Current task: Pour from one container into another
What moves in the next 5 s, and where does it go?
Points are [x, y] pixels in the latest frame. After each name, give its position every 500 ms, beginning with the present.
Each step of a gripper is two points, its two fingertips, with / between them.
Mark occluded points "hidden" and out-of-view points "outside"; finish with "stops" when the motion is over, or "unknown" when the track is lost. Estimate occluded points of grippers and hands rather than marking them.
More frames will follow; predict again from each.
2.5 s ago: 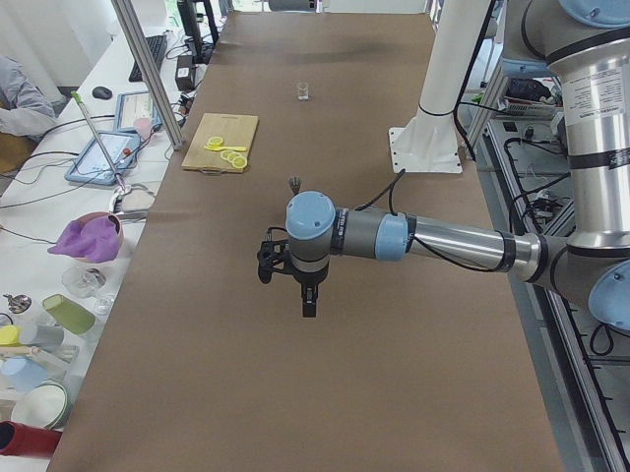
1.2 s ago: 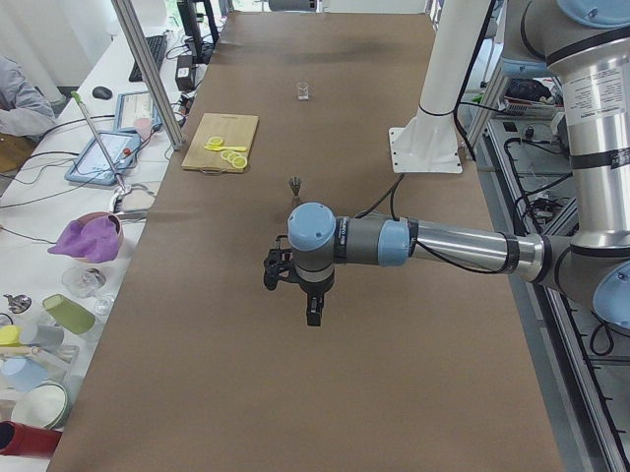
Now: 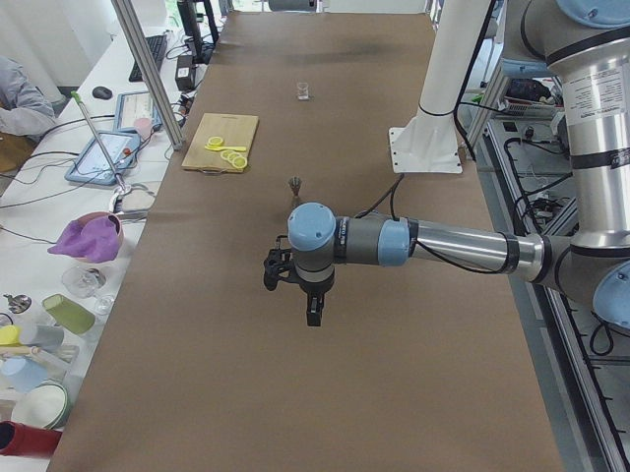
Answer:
robot's left gripper: [316, 320]/[320, 286] [315, 319]/[320, 285] [315, 321]/[319, 287] [308, 326]/[313, 292] [277, 301]/[288, 270] [256, 279]/[275, 254] [247, 255]/[270, 234] [244, 243]/[268, 224] [244, 241]/[273, 229] [246, 235]/[275, 231] [259, 229]/[285, 228]
robot's right gripper: [312, 11]/[312, 2] [313, 11]/[312, 2] [312, 11]/[312, 2] [308, 12]/[307, 3] [306, 21]/[299, 13] [309, 31]/[300, 24] [308, 37]/[297, 30] [307, 47]/[296, 40] [304, 46]/[291, 40] [305, 48]/[289, 43] [303, 51]/[286, 48]

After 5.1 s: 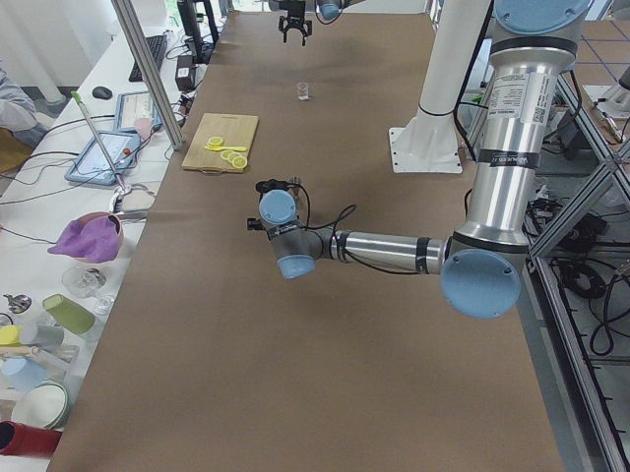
robot's left gripper: [260, 227]/[286, 226] [273, 208]/[296, 206] [282, 201]/[304, 199] [283, 204]/[304, 203] [279, 202]/[301, 199] [291, 201]/[312, 196] [289, 203]/[310, 196] [289, 201]/[309, 194] stops
robot's right gripper: [303, 51]/[286, 48] [302, 57]/[286, 55] [308, 67]/[290, 66] [311, 74]/[293, 73] [312, 80]/[294, 79] [310, 85]/[292, 83] [314, 90]/[296, 88] [313, 92]/[295, 90] [309, 96]/[291, 94] stops

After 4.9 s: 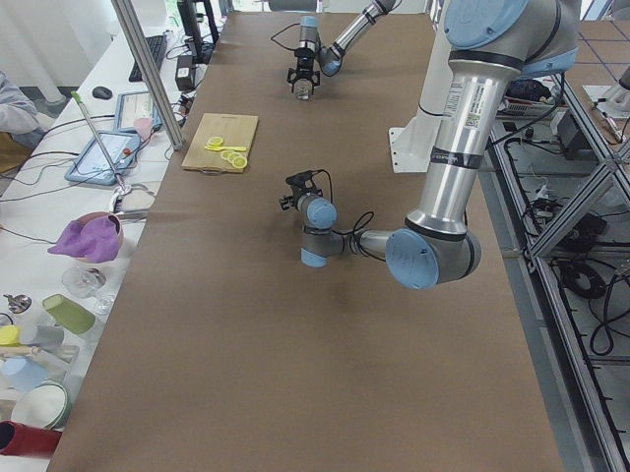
small clear glass: [303, 91] [303, 91] [303, 91] [303, 91] [303, 91] [305, 91] [304, 88] [302, 84] [296, 72] [290, 61] [287, 56]
robot's left gripper: [286, 198]/[304, 191] [289, 200]/[308, 193] [290, 202]/[310, 194] [291, 203]/[310, 194] [298, 203]/[317, 192] [310, 200]/[329, 189] [305, 202]/[320, 188] [308, 205]/[321, 190] [311, 207]/[321, 192] [304, 212]/[311, 196] [297, 208]/[304, 191]
robot's right gripper: [312, 99]/[294, 97] [312, 99]/[295, 98] [312, 99]/[296, 98] [312, 100]/[296, 99] [312, 101]/[297, 100] [312, 102]/[298, 101] [310, 102]/[300, 101] [306, 95]/[297, 95] [301, 85]/[291, 84] [296, 73]/[286, 73] [291, 65]/[282, 65]

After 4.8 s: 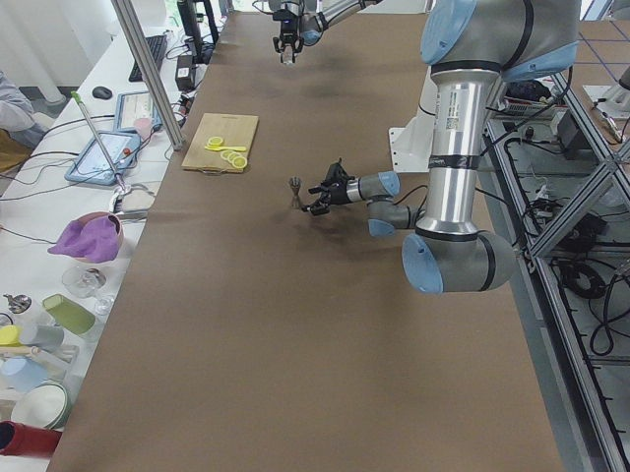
small clear glass: [287, 55] [286, 56] [284, 58] [283, 52] [282, 43] [282, 34] [289, 34] [299, 35] [299, 35] [302, 30] [306, 25]
robot's left gripper: [302, 209]/[309, 193] [290, 207]/[295, 191] [284, 203]/[290, 188] [285, 202]/[291, 188] [289, 200]/[293, 188] [292, 197]/[296, 187] [293, 202]/[295, 195] [291, 204]/[295, 196] [290, 204]/[294, 195] [290, 203]/[293, 195] [285, 198]/[286, 194]
robot's right gripper: [293, 68]/[283, 68] [288, 61]/[278, 60] [286, 67]/[277, 66] [288, 68]/[279, 66] [283, 58]/[274, 56] [285, 47]/[275, 46] [298, 42]/[287, 41] [306, 49]/[295, 48] [305, 48]/[294, 48] [305, 39]/[294, 38] [312, 35]/[300, 35]

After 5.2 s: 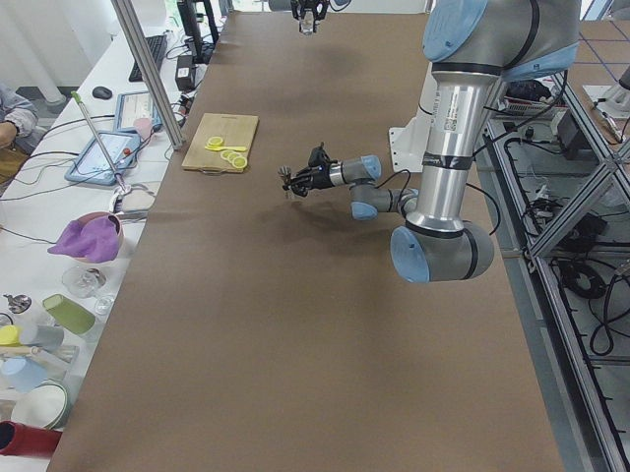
steel jigger: [286, 183] [284, 151] [283, 120] [283, 115] [285, 113] [289, 115] [293, 118] [295, 127] stops
small clear glass: [307, 24] [306, 21] [304, 19] [298, 18] [294, 19] [295, 28] [296, 36] [294, 45] [293, 54] [291, 62] [290, 74]
robot's left gripper: [283, 187]/[284, 184] [279, 152]/[281, 149] [278, 125]/[280, 122] [277, 118]/[279, 115] [280, 117]/[282, 114] [284, 117]/[286, 114] [290, 123]/[292, 119] [291, 131]/[293, 128] stops
robot's right gripper: [313, 37]/[302, 37] [315, 38]/[303, 37] [310, 34]/[298, 33] [301, 33]/[289, 31] [299, 35]/[287, 32] [299, 44]/[286, 42] [302, 51]/[290, 49] [301, 60]/[288, 58] [298, 65]/[285, 64] [296, 72]/[283, 71] [299, 87]/[286, 87]

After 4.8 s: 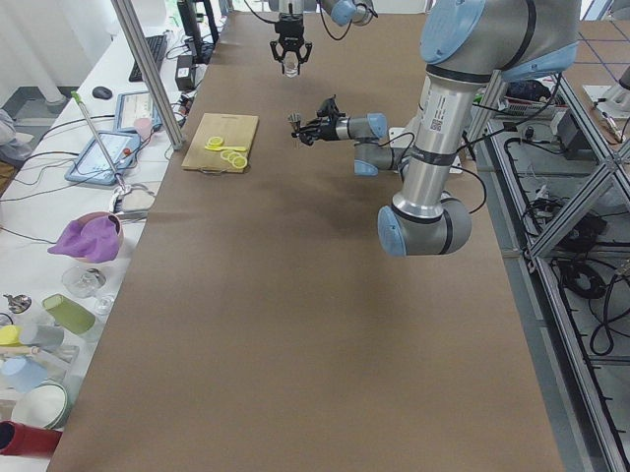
small clear glass: [290, 66] [291, 81] [295, 82] [299, 82] [302, 85] [302, 88] [301, 90] [299, 92] [301, 93] stops
robot's left gripper: [292, 135]/[294, 132] [294, 132]/[296, 129] [296, 131]/[298, 128] [297, 130]/[299, 127] [297, 130]/[300, 126] [300, 129]/[302, 126] stops
robot's right gripper: [297, 79]/[284, 79] [297, 94]/[284, 93] [296, 96]/[283, 96] [304, 94]/[291, 94] [309, 98]/[296, 98] [311, 97]/[298, 97] [309, 99]/[296, 99] [306, 103]/[293, 103] [306, 103]/[293, 103] [310, 104]/[297, 105] [311, 102]/[299, 103]

